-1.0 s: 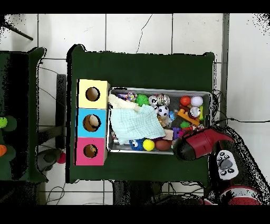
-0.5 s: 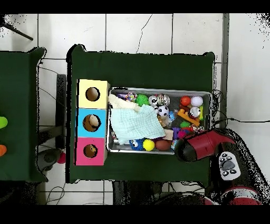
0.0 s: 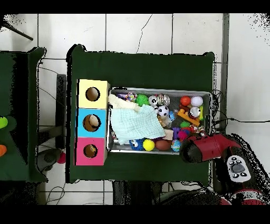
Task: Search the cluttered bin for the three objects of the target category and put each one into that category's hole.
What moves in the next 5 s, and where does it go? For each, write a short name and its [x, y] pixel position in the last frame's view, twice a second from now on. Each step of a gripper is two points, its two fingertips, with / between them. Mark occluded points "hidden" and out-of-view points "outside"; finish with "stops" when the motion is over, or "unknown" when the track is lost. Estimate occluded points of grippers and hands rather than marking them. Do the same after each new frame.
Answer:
orange striped toy tiger: [194, 128] [195, 128] [195, 128] [193, 126] [182, 124] [174, 122] [168, 121] [160, 122] [151, 124] [149, 125] [148, 125]
light blue cloth: [136, 124] [136, 124] [136, 124] [136, 124] [136, 124] [135, 124] [135, 124] [134, 124] [132, 123] stops
pale wooden block: [168, 135] [168, 135] [168, 135] [167, 135] [165, 135] [162, 135] hidden hidden hidden hidden hidden
magenta and blue fuzzy toy: [183, 134] [183, 134] [183, 134] [182, 134] [175, 135] [169, 135] [166, 136] hidden hidden hidden hidden
gripper: [194, 135]/[201, 132] [194, 134]/[201, 131] [198, 131]/[198, 131] [195, 130]/[195, 130] [182, 128]/[182, 128] [175, 123]/[175, 123] [168, 122]/[168, 122] [159, 125]/[159, 125] [152, 128]/[152, 128] [146, 131]/[154, 131] [146, 131]/[154, 131]

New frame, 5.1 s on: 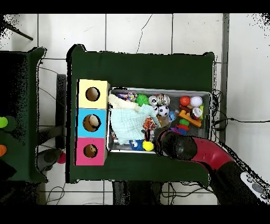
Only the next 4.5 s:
gripper: [146, 130]/[154, 131] [147, 128]/[155, 127] [145, 121]/[153, 120] [142, 116]/[150, 115] [146, 120]/[154, 118] [149, 124]/[157, 122] [150, 123]/[158, 121] [152, 121]/[160, 119] [153, 113]/[162, 112] [152, 109]/[161, 108]

